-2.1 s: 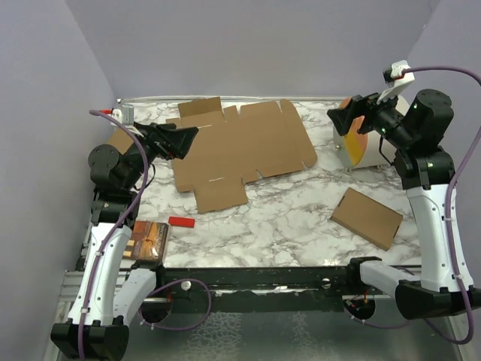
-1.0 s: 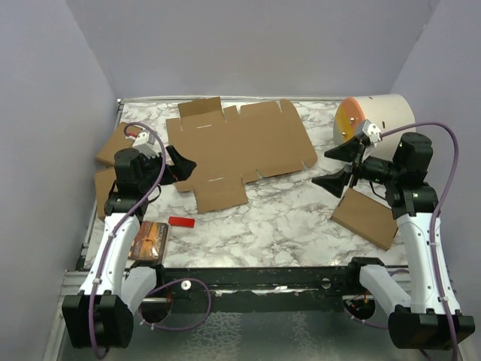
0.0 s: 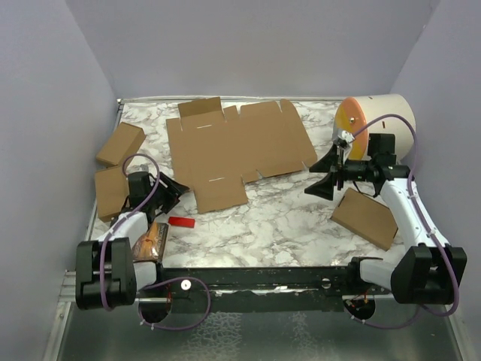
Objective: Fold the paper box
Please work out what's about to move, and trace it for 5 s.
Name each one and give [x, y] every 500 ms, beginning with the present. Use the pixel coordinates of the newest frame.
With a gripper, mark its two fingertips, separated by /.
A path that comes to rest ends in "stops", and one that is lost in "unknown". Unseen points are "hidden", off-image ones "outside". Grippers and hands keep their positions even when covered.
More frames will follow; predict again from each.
flat brown cardboard box blank: [235, 149] [235, 147] [233, 143] [230, 138] [239, 141] [253, 148] [258, 146] [263, 144] [263, 144] [267, 151] [271, 158]
robot's left gripper: [180, 198]/[188, 188] [184, 190]/[186, 187] [184, 178]/[184, 178] [179, 161]/[179, 161] [192, 168]/[192, 168] [214, 179]/[214, 179] [223, 178]/[223, 177] [222, 177]/[222, 177] [220, 178]/[220, 178] [208, 194]/[217, 176] [187, 173]/[201, 157]
robot's right gripper: [305, 189]/[309, 169] [300, 191]/[304, 172] [301, 183]/[305, 164] [300, 177]/[304, 162] [277, 206]/[274, 183] [266, 210]/[262, 180] [254, 211]/[254, 182] [252, 211]/[253, 187] [253, 198]/[254, 193] [264, 191]/[264, 189] [267, 203]/[267, 201]

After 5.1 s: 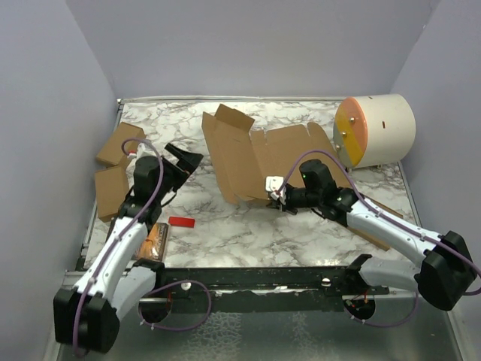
flat brown cardboard box blank: [272, 159] [273, 161] [265, 164] [256, 167] [240, 141] [229, 106] [234, 80] [256, 75] [263, 72] [276, 68] [285, 67]
robot's left gripper: [188, 172]/[202, 156] [203, 167]/[215, 156] [213, 162]/[214, 160] [206, 160]/[206, 160] [196, 138]/[197, 138] [189, 106]/[189, 106] [191, 80]/[191, 81] [188, 58]/[188, 58] [187, 52]/[188, 52] [185, 47]/[185, 47] [182, 46]/[183, 47]
robot's right gripper: [267, 205]/[267, 204] [267, 210]/[267, 208] [267, 214]/[267, 211] [274, 217]/[275, 194] [295, 158]/[308, 129] [335, 123]/[352, 106] [329, 128]/[337, 116] [358, 116]/[368, 107] [361, 119]/[373, 111] [368, 105]/[378, 94] [371, 105]/[380, 94]

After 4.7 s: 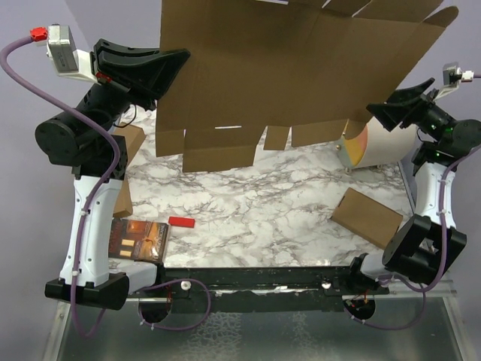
flat brown cardboard box blank: [284, 66] [286, 67] [289, 74] [295, 103] [296, 125] [289, 124] [274, 126] [269, 125] [270, 125] [265, 126] [260, 127]
robot's left gripper: [183, 46]/[183, 46] [182, 47]/[182, 48] [176, 57]/[180, 61] [158, 102]/[179, 109] [164, 118]/[186, 129] [203, 97]/[219, 117] [219, 77]/[227, 98] [226, 76]/[233, 91] [206, 62]/[218, 86] [225, 68]/[233, 85] [235, 81]/[236, 81]
robot's right gripper: [370, 104]/[380, 92] [374, 103]/[376, 99] [373, 105]/[374, 104] [374, 105]/[375, 104] [359, 110]/[360, 108] [346, 103]/[347, 101] [334, 96]/[335, 94] [327, 98]/[327, 96] stops

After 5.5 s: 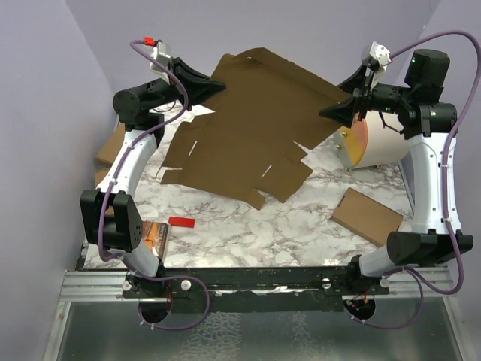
flat brown cardboard box blank: [255, 128] [259, 126] [261, 125] [261, 124] [262, 120] [262, 120] [262, 119] [262, 120] [260, 122] stops
robot's right gripper: [320, 111]/[326, 94] [333, 109]/[341, 90] [333, 112]/[335, 99] [333, 111]/[334, 105] [333, 110]/[333, 108] [333, 112]/[333, 108] [329, 113]/[330, 106] [328, 113]/[330, 101] [326, 114]/[330, 97] [326, 111]/[333, 91] [326, 107]/[331, 93]

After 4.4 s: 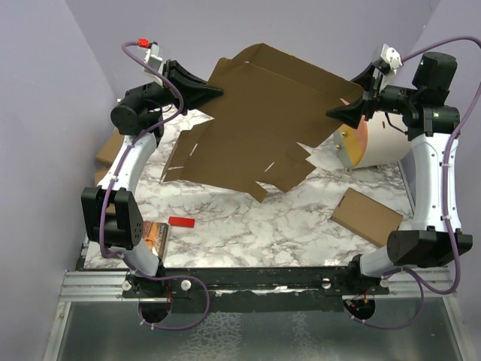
flat brown cardboard box blank: [259, 123] [259, 123] [257, 121] [262, 113] [274, 97] [274, 91] [267, 99] [262, 107] stops
robot's left gripper: [222, 88]/[222, 89] [222, 88]/[222, 89] [222, 88]/[222, 88] [218, 81]/[218, 86] [166, 82]/[180, 96] [168, 89]/[176, 91] [158, 56]/[169, 64] [186, 79]/[191, 87] [196, 90]/[200, 101] [205, 95]/[209, 109] [209, 97]/[211, 102]
robot's right gripper: [326, 112]/[333, 91] [326, 108]/[331, 93] [329, 103]/[330, 98] [330, 103]/[331, 101] [336, 99]/[337, 97] [337, 100]/[338, 99] [344, 88]/[345, 86] [341, 98]/[342, 95] [341, 100]/[342, 98] stops

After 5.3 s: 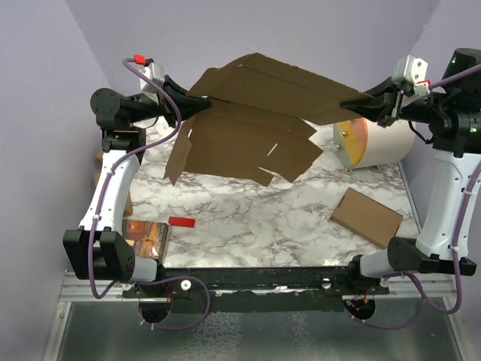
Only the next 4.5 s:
flat brown cardboard box blank: [259, 117] [266, 104] [273, 90] [272, 81] [266, 81] [261, 89] [260, 85] [264, 80] [274, 75] [287, 72]
robot's left gripper: [211, 102]/[211, 102] [186, 79]/[195, 92] [170, 111]/[182, 117] [170, 146]/[178, 144] [140, 124]/[146, 120] [132, 119]/[133, 116] [149, 120]/[151, 120] [164, 119]/[167, 121] [150, 116]/[155, 118] [140, 93]/[146, 98]
robot's right gripper: [339, 104]/[340, 101] [339, 101]/[340, 99] [342, 91]/[343, 90] [344, 87]/[345, 86] [342, 92]/[343, 90] [344, 95]/[345, 92] [347, 84]/[348, 81] [348, 81]/[349, 79] [360, 74]/[361, 72] [374, 72]/[374, 70]

